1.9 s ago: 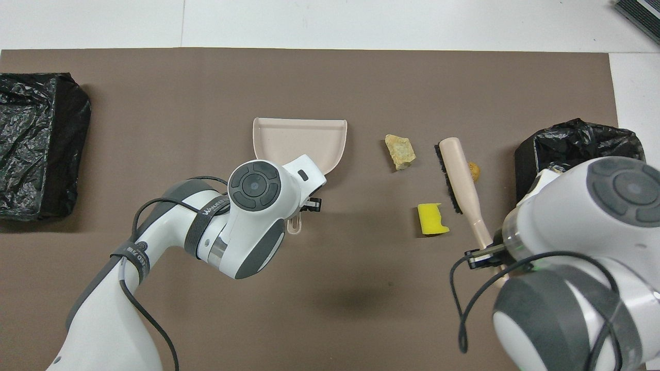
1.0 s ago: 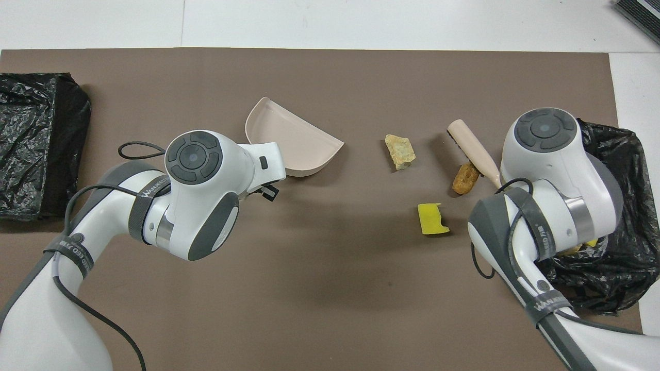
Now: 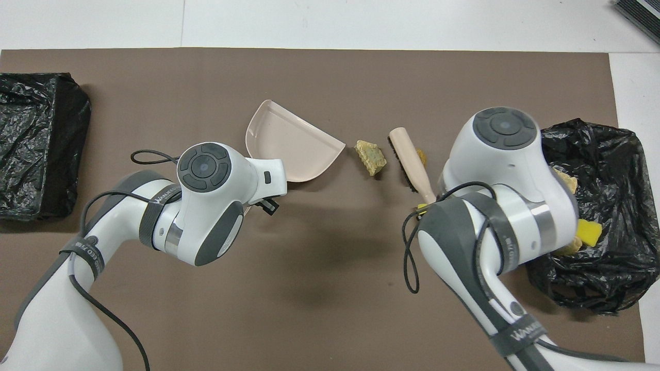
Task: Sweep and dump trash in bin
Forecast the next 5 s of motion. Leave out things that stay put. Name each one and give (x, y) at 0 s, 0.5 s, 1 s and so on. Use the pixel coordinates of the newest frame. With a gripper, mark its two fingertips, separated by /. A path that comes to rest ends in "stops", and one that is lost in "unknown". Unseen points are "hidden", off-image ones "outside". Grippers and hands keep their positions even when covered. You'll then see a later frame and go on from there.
beige dustpan: (289, 151) (299, 156) (269, 153) (274, 161) (286, 183) (286, 185) (286, 185) (286, 184) (284, 181) stops
beige hand brush: (422, 188) (481, 175) (426, 198) (440, 207) (461, 248) (438, 238) (384, 224) (359, 223) (382, 201) (403, 180) (377, 187)
pale yellow food chunk: (370, 157) (365, 155) (365, 155) (365, 155) (365, 155) (365, 155) (355, 150) (351, 148) (350, 151) (351, 153) (329, 161)
brown oval nugget: (418, 163) (422, 167) (393, 183) (379, 190) (378, 191) (378, 191) (339, 183) (291, 172) (274, 166) stops
yellow sponge piece: (432, 218) (432, 218) (432, 218) (432, 218) (432, 218) (414, 206) (362, 190) (328, 189) (319, 184) (318, 180) (307, 186)
robot's left gripper: (267, 201)/(247, 185) (260, 189)/(252, 179) (217, 169)/(215, 155) (223, 171)/(222, 158) (236, 189)/(235, 175) (235, 196)/(234, 183) (235, 196)/(233, 183) stops
robot's right gripper: (449, 224)/(439, 228) (510, 205)/(499, 210) (448, 230)/(438, 234) (456, 245)/(444, 247) (478, 290)/(466, 290) (453, 275)/(442, 276) (396, 258)/(385, 259) (367, 264)/(356, 265) (401, 245)/(390, 247) (442, 198)/(433, 204) (400, 215)/(391, 220)

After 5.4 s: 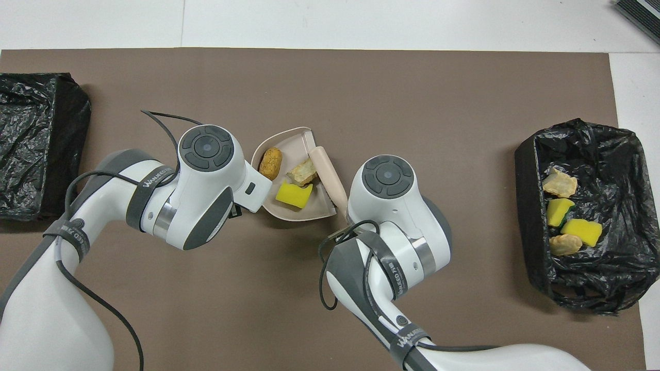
beige dustpan: (282, 177) (277, 176) (274, 177) (239, 158) (150, 126) (31, 116) (0, 117) (0, 120) hidden hidden hidden
beige hand brush: (343, 203) (343, 205) (414, 199) (433, 202) (401, 227) (336, 266) (318, 281) (323, 280) stops
pale yellow food chunk: (303, 171) (293, 177) (292, 179) (257, 162) (171, 131) (49, 123) hidden hidden (13, 150) (19, 158) (20, 159)
brown oval nugget: (270, 164) (266, 163) (267, 162) (233, 143) (144, 111) (37, 104) hidden hidden (2, 124) (26, 129) (27, 129)
yellow sponge piece: (294, 195) (286, 203) (283, 203) (247, 186) (162, 160) (43, 157) hidden hidden hidden (4, 178) (4, 178)
robot's left gripper: (232, 198)/(228, 185) (227, 196)/(224, 183) (225, 190)/(223, 177) (194, 172)/(194, 158) (94, 144)/(91, 128) outside outside outside outside outside outside
robot's right gripper: (365, 235)/(356, 240) (367, 244)/(357, 249) (435, 238)/(424, 242) (459, 238)/(447, 241) (417, 269)/(404, 270) (344, 311)/(331, 311) (334, 334)/(323, 335) (329, 322)/(317, 321) (331, 324)/(320, 325) stops

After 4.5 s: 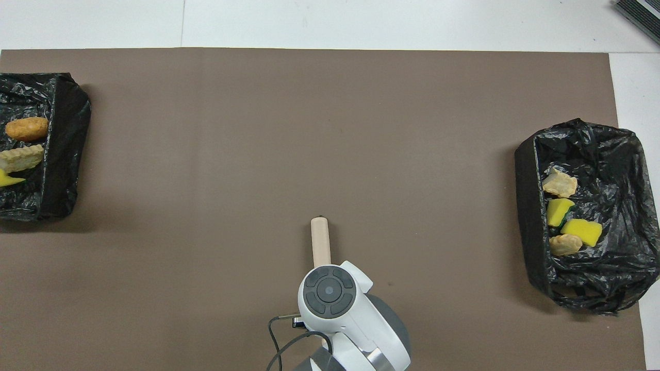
beige dustpan: hidden hidden (60, 105) (176, 106) (259, 112) (307, 127) (335, 142) stops
robot's left gripper: outside outside outside (115, 128)/(109, 113) (223, 161)/(211, 152) (304, 179)/(290, 177) (331, 187)/(318, 185) (331, 177)/(302, 173) (254, 144)/(211, 139) (149, 149)/(98, 139) (69, 155)/(10, 142)
robot's right gripper: (333, 322)/(322, 323) (335, 322)/(319, 322) (349, 303)/(308, 303) (397, 253)/(352, 250) (481, 196)/(435, 198) (581, 175)/(527, 176) (630, 179)/(567, 180) (640, 187)/(580, 188) (650, 188)/(589, 189) stops

